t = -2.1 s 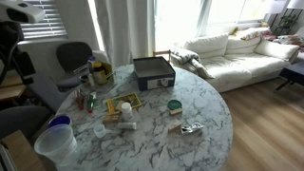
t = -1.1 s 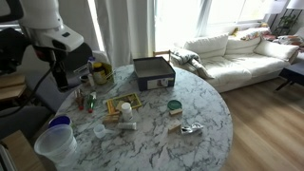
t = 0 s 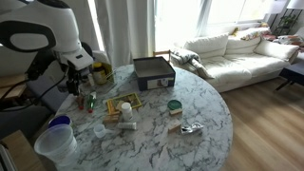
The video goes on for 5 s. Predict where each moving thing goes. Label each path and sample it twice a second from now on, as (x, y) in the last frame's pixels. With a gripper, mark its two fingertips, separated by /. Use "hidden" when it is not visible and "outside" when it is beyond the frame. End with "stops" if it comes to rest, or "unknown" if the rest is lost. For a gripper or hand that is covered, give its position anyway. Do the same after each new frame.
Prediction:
gripper: (77, 95)/(80, 81) (76, 96)/(80, 82) (67, 105)/(78, 93) (67, 109)/(80, 98) (67, 107)/(82, 97) (74, 106)/(90, 98) (80, 110)/(96, 103) (86, 113)/(96, 109) (88, 114)/(100, 110) (93, 112)/(99, 111) (95, 111)/(99, 110)

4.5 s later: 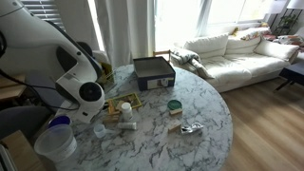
gripper: (93, 112)/(99, 111) (95, 112)/(99, 110) (99, 110)/(104, 109) (102, 106)/(106, 105) (100, 102)/(104, 100) (96, 95)/(100, 93) (99, 93)/(103, 91) (98, 93)/(102, 90) (98, 91)/(102, 89) (100, 91)/(103, 89) (101, 92)/(104, 89)

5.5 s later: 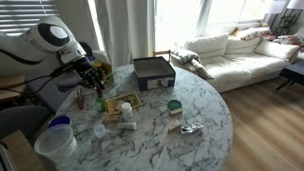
green glass bottle with red cap: (101, 102) (101, 103) (100, 102) (99, 102) (99, 102) (99, 102) (99, 102) (99, 102) (99, 102) (100, 95) (100, 83)
gripper: (101, 92)/(104, 89) (100, 92)/(104, 89) (96, 93)/(106, 85) (89, 95)/(99, 86) (87, 88)/(97, 80) (89, 87)/(97, 80) (90, 91)/(98, 83) (91, 94)/(96, 89) (93, 94)/(98, 89) (94, 93)/(97, 91) (95, 79)/(97, 76)

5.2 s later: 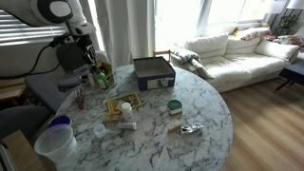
green glass bottle with red cap: (100, 78) (102, 68) (103, 59) (102, 53) (99, 54) (98, 57) (99, 62) (99, 66) (99, 71) (98, 75) (98, 77)
gripper: (96, 70)/(97, 67) (98, 63)/(98, 60) (101, 52)/(101, 50) (97, 42)/(95, 40) (96, 45)/(93, 44) (96, 48)/(93, 46) (98, 53)/(94, 52) (100, 56)/(97, 55) (98, 61)/(94, 61) (98, 65)/(95, 65) (98, 67)/(93, 66)

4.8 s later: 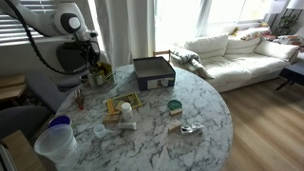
gripper: (97, 66)/(94, 66) (99, 66)/(92, 65) (103, 57)/(93, 56) (94, 60)/(88, 55) (85, 71)/(82, 64) (85, 76)/(84, 69) (81, 99)/(87, 91) (72, 105)/(83, 98) (72, 105)/(83, 98) (71, 105)/(83, 99) (71, 108)/(84, 101)

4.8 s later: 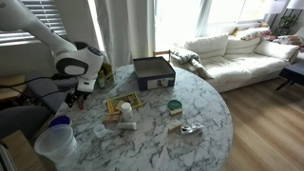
brown sauce bottle with red cap: (80, 99) (80, 99) (80, 99) (80, 99) (80, 99) (80, 99) (76, 100) (82, 100) (87, 99) (92, 97) (96, 94)
gripper: (71, 107)/(84, 100) (72, 110)/(85, 103) (73, 110)/(85, 104) (75, 109)/(85, 104) (78, 108)/(87, 104) (79, 109)/(86, 105) (81, 108)/(85, 106) (83, 108)/(88, 106) (95, 104)/(98, 102) (99, 94)/(102, 91) (99, 90)/(102, 88)

